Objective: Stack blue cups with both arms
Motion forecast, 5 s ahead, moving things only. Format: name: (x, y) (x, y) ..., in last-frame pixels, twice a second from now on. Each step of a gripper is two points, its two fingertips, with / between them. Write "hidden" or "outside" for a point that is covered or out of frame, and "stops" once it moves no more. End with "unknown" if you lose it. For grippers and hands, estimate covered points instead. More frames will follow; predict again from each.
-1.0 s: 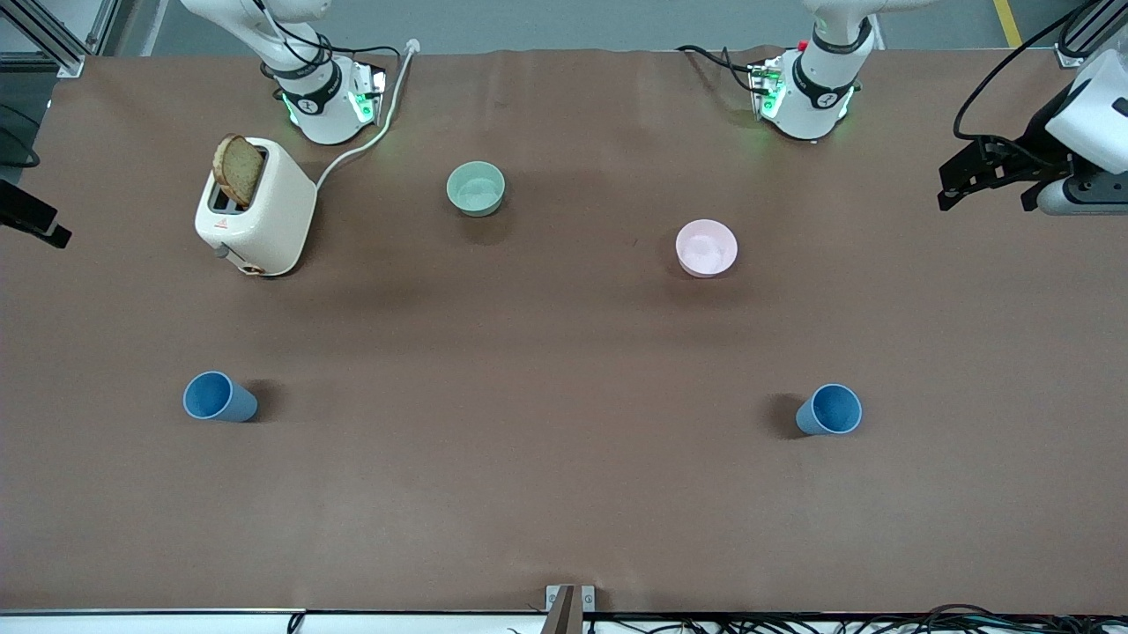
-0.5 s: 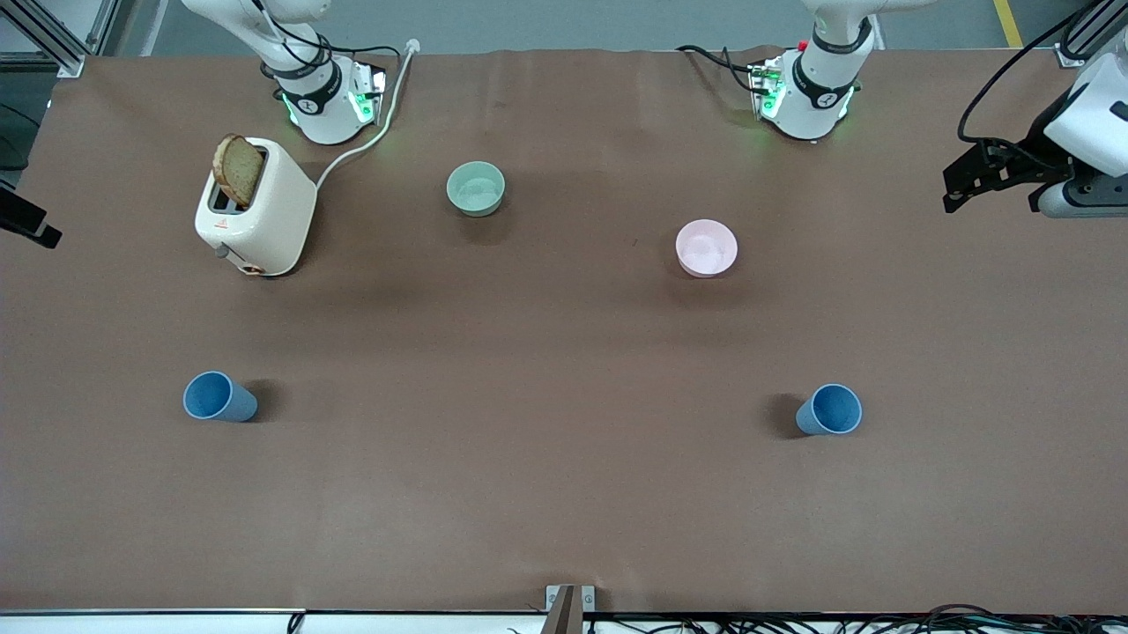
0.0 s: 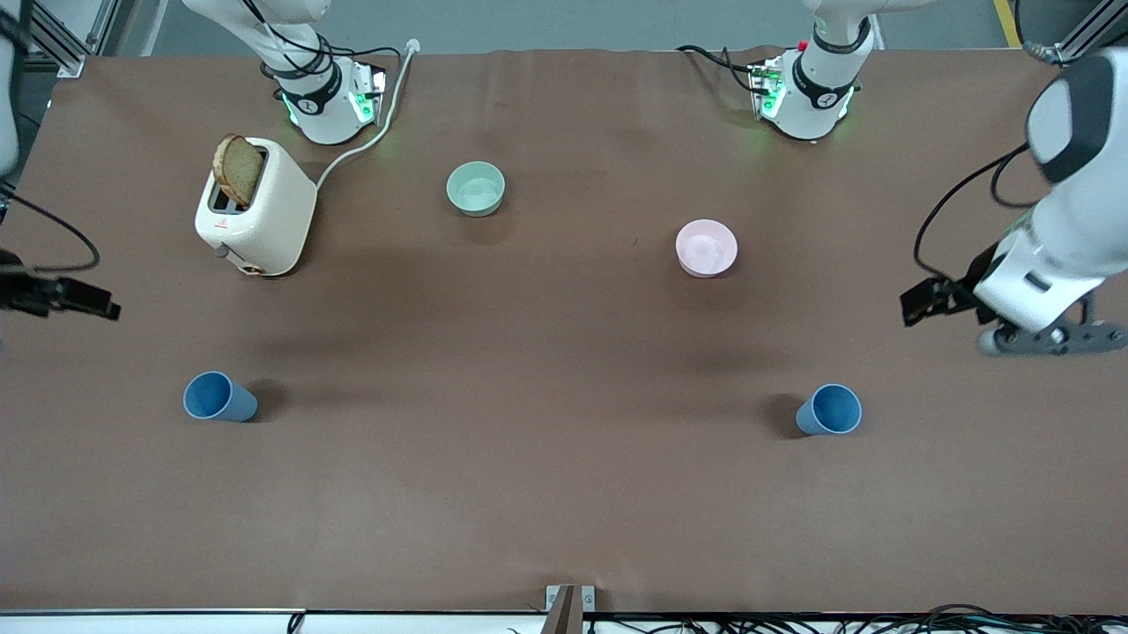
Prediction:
blue plastic cup: (219, 396) (219, 396) (219, 396) (219, 396) (217, 400) (196, 398) (260, 390) (382, 357) (482, 301) (534, 302) (551, 306)
blue plastic cup: (828, 410) (828, 410) (828, 410) (826, 410) (711, 393) (581, 325) (567, 319) stops
robot's left gripper: (909, 321)/(976, 318) (859, 390)/(913, 384) (844, 405)/(872, 400) (846, 408)/(848, 408) (722, 387)/(725, 387) (599, 321)/(602, 320) (585, 314)/(587, 313) (574, 329)/(592, 324) (700, 350)/(758, 329) (904, 315)/(977, 300) (982, 237)/(1066, 229)
robot's right gripper: (50, 310)/(115, 313) (115, 377)/(169, 377) (150, 394)/(199, 394) (171, 402)/(206, 402) (193, 403)/(197, 403) (169, 399)/(172, 399) (236, 387)/(239, 388) (358, 352)/(361, 354) (460, 293)/(463, 294) (512, 294)/(515, 295) (534, 295)/(536, 296)

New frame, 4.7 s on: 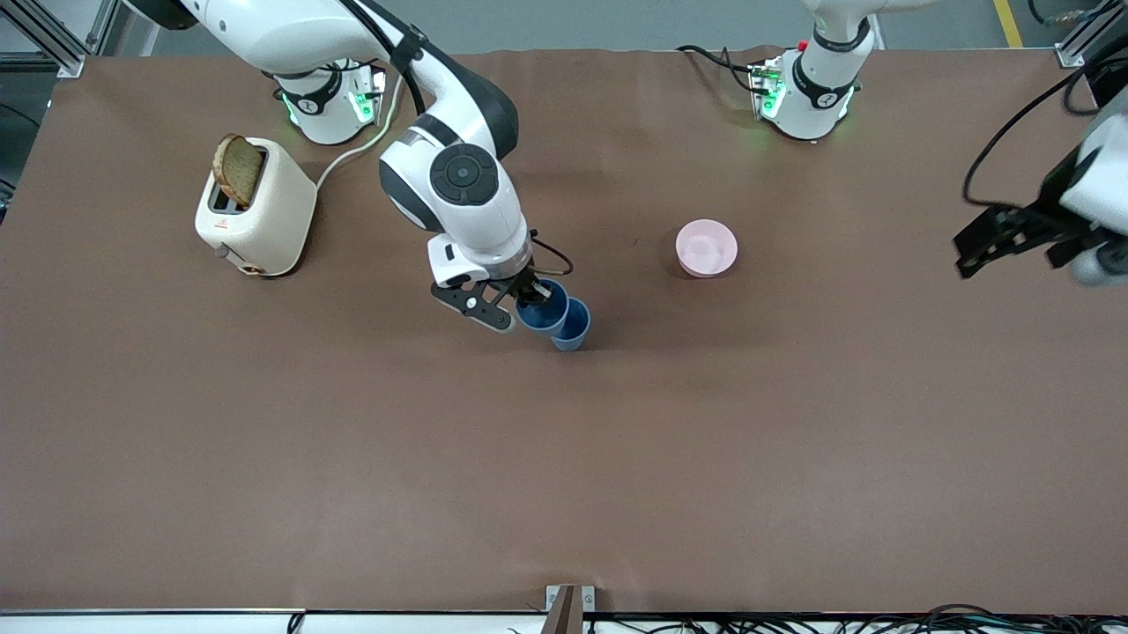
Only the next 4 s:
blue plastic cup: (545, 308) (556, 305) (562, 312) stops
robot's left gripper: (965, 271)/(1047, 261) (959, 235)/(1040, 230) (935, 210)/(1011, 208) (934, 207)/(1010, 205) (943, 209)/(1020, 206) (940, 211)/(1018, 209) (941, 211)/(1019, 209) (944, 211)/(1022, 209) (953, 205)/(1031, 202)
robot's right gripper: (523, 299)/(525, 301) (536, 294)/(538, 295) (538, 300)/(541, 301) (540, 301)/(544, 303) (539, 300)/(547, 304) (457, 301)/(498, 323) (225, 271)/(292, 297) (4, 222)/(83, 236) outside/(59, 234)

